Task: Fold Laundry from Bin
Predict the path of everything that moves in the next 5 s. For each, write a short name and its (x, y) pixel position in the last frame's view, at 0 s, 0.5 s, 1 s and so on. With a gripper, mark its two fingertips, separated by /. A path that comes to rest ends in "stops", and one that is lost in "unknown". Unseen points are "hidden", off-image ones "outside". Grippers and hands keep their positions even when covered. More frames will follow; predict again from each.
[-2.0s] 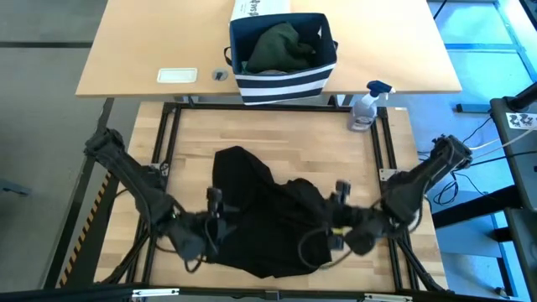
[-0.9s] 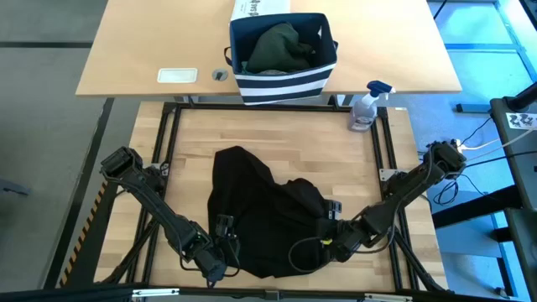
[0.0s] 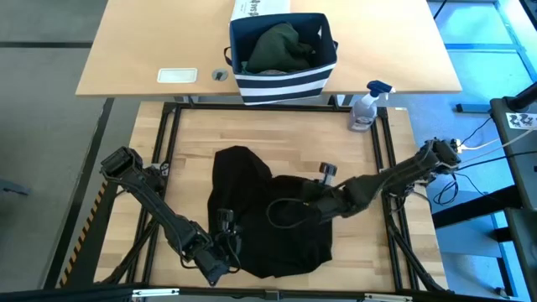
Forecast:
black t-shirt: (265, 218) (266, 215) (268, 216) (268, 216) (268, 216) (266, 218) (262, 218) (257, 217) (253, 216) (249, 215) (248, 214)
robot's left gripper: (243, 227)/(242, 242) (264, 212)/(265, 227) (282, 205)/(286, 222) (286, 192)/(292, 208) (288, 198)/(288, 199) (270, 197)/(270, 197) (256, 193)/(256, 193) (256, 200)/(256, 200) (249, 194)/(249, 194) (247, 190)/(247, 190) (246, 189)/(246, 189)
robot's right gripper: (305, 188)/(305, 187) (293, 179)/(293, 179) (292, 178)/(292, 178) (291, 178)/(291, 177) (291, 178)/(291, 177) (301, 179)/(303, 169) (310, 207)/(312, 190) (309, 229)/(310, 215) (305, 225)/(305, 212) (289, 225)/(288, 213) (283, 209)/(285, 201)

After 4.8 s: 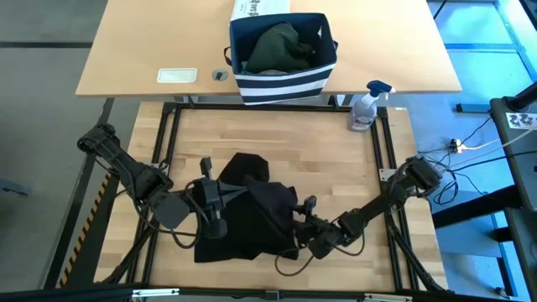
black t-shirt: (248, 214) (248, 213) (252, 212) (256, 210) (259, 209) (255, 211) (250, 212) stops
robot's left gripper: (246, 189)/(246, 189) (245, 191)/(245, 191) (238, 190)/(238, 190) (239, 184)/(240, 192) (266, 204)/(267, 219) (280, 181)/(280, 196) (289, 178)/(285, 193) (290, 181)/(284, 195) (287, 198)/(277, 210) (288, 189)/(288, 190) (271, 177)/(271, 177)
robot's right gripper: (285, 217)/(287, 205) (287, 203)/(287, 203) (311, 202)/(311, 202) (325, 183)/(325, 183) (328, 160)/(328, 160) (317, 187)/(317, 187) (304, 192)/(304, 192) (289, 196)/(289, 196) (285, 188)/(285, 188) (284, 183)/(284, 183) (303, 187)/(307, 169)

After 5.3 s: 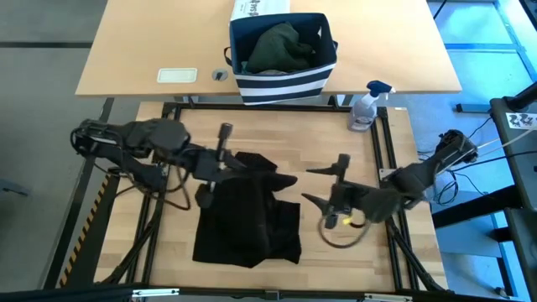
black t-shirt: (246, 213) (245, 213) (245, 212) (245, 212) (245, 212) (245, 212) (245, 209) (256, 176) (263, 147) (267, 122) (271, 118)
robot's left gripper: (253, 174)/(253, 174) (245, 169)/(245, 169) (245, 167)/(245, 167) (245, 167)/(245, 167) (245, 168)/(245, 168) (245, 168)/(245, 168) (245, 152)/(245, 152) (224, 102)/(224, 102) (195, 61)/(195, 61) (179, 50)/(179, 50) (180, 72)/(180, 72)
robot's right gripper: (301, 195)/(305, 172) (283, 210)/(285, 191) (273, 216)/(273, 199) (264, 208)/(266, 192) (266, 206)/(268, 190) (264, 202)/(266, 186) (268, 195)/(268, 194) (321, 136)/(322, 135) (364, 81)/(364, 81) (358, 69)/(358, 69) (369, 94)/(369, 94)

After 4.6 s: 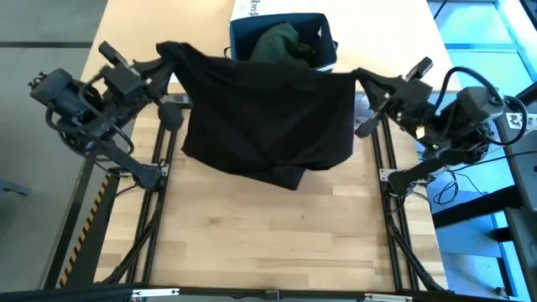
black t-shirt: (268, 117) (271, 118) (271, 116) (269, 129) (269, 156) (276, 201) (278, 205) (275, 175) (268, 153) (267, 150) (264, 160)
robot's left gripper: (181, 56)/(181, 56) (173, 67)/(173, 67) (120, 18)/(120, 18) (149, 68)/(149, 68) (153, 104)/(153, 104) (168, 190)/(168, 190) (112, 170)/(112, 170) (150, 100)/(150, 100) (172, 83)/(172, 83) (174, 87)/(174, 87) (166, 110)/(166, 110)
robot's right gripper: (356, 75)/(356, 75) (380, 86)/(380, 86) (429, 37)/(429, 37) (390, 72)/(390, 72) (393, 103)/(393, 103) (392, 182)/(392, 182) (448, 148)/(448, 148) (414, 83)/(414, 83) (365, 97)/(365, 97) (373, 90)/(373, 90) (361, 109)/(361, 109)

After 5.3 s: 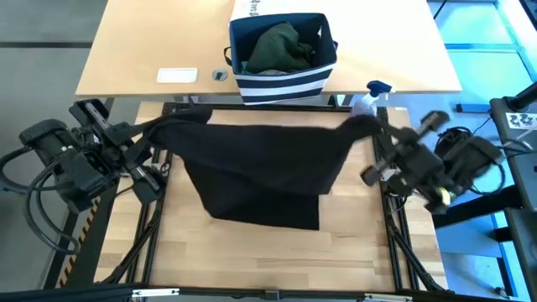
black t-shirt: (263, 166) (257, 174) (263, 184) (262, 211) (259, 233) (261, 208) (263, 121) (256, 77) (252, 83) (245, 80) (273, 89)
robot's left gripper: (161, 120)/(161, 120) (156, 97)/(156, 97) (174, 122)/(174, 122) (186, 183)/(186, 183) (199, 246)/(199, 246) (187, 161)/(187, 161) (117, 37)/(117, 37) (83, 5)/(83, 5) (95, 1)/(95, 1) outside (175, 39)/(175, 39)
robot's right gripper: (368, 121)/(368, 121) (372, 161)/(372, 161) (366, 169)/(366, 168) (357, 200)/(357, 200) (335, 234)/(335, 234) (352, 169)/(352, 169) (423, 45)/(423, 45) (421, 8)/(421, 8) (389, 3)/(389, 3) outside outside

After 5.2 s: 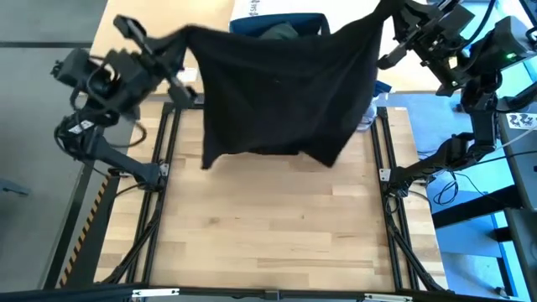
black t-shirt: (284, 92) (285, 79) (282, 66) (274, 61) (268, 68) (261, 75) (253, 103) (244, 157) (250, 172) (256, 188) (259, 198)
robot's left gripper: (192, 25)/(192, 25) outside outside outside outside outside (132, 64)/(132, 64) (165, 110)/(165, 110) (212, 159)/(212, 159) (228, 224)/(228, 224) (218, 264)/(217, 270)
robot's right gripper: outside outside outside outside outside outside (368, 45)/(368, 45) (323, 132)/(323, 132) (316, 168)/(316, 168) (317, 207)/(317, 207) (324, 253)/(322, 242)

